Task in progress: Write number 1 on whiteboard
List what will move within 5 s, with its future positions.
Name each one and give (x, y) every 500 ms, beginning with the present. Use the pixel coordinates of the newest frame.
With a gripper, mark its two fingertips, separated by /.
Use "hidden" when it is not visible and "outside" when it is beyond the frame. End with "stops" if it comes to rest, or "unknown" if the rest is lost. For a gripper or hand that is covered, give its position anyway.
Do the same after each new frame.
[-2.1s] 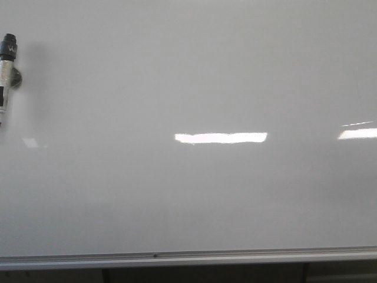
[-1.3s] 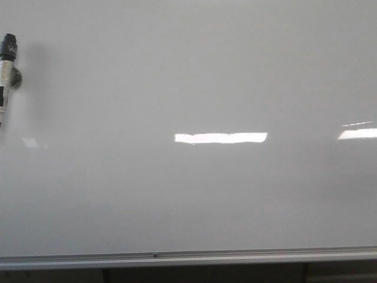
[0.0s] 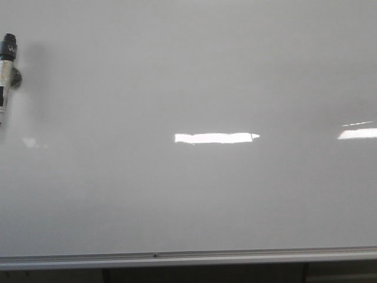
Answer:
whiteboard marker with taped magnet: (6, 78) (6, 78) (6, 78) (6, 78) (6, 78) (6, 78) (6, 78) (6, 77) (5, 57) (16, 31) (41, 16)
left gripper: outside outside outside outside outside (9, 103)/(4, 79) (21, 99)/(20, 80) (17, 107)/(27, 89) outside outside (26, 63)/(33, 53)

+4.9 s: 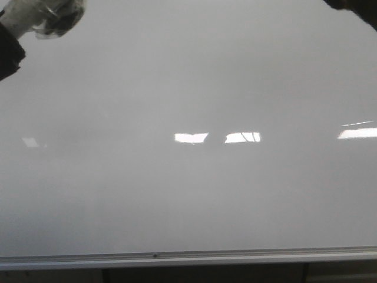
whiteboard marker with taped magnet: (31, 15) (72, 18) (78, 19) (112, 26) (261, 57) hidden hidden (366, 18) (366, 33) (365, 57) (343, 69)
left gripper: (14, 61)/(20, 52) (65, 70)/(72, 56) (70, 73)/(77, 58) (60, 60)/(67, 47) (16, 6)/(22, 2) outside outside outside outside outside outside
right gripper: outside outside outside outside (289, 32)/(273, 21) outside outside outside outside (375, 83)/(376, 68) (368, 84)/(368, 68)

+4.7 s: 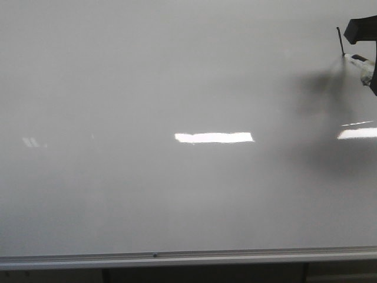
whiteboard marker with taped magnet: (365, 66) (329, 71) (271, 67) (234, 57) (228, 56) (150, 33) (42, 1) hidden hidden hidden hidden
left gripper: outside outside (106, 21)/(118, 19) (164, 43)/(174, 44) (200, 59)/(208, 63) outside outside outside outside (0, 83)/(4, 68) outside
right gripper: (375, 83)/(376, 68) (364, 84)/(362, 69) (332, 84)/(324, 70) (304, 81)/(291, 69) (297, 77)/(284, 65) outside outside outside outside outside outside

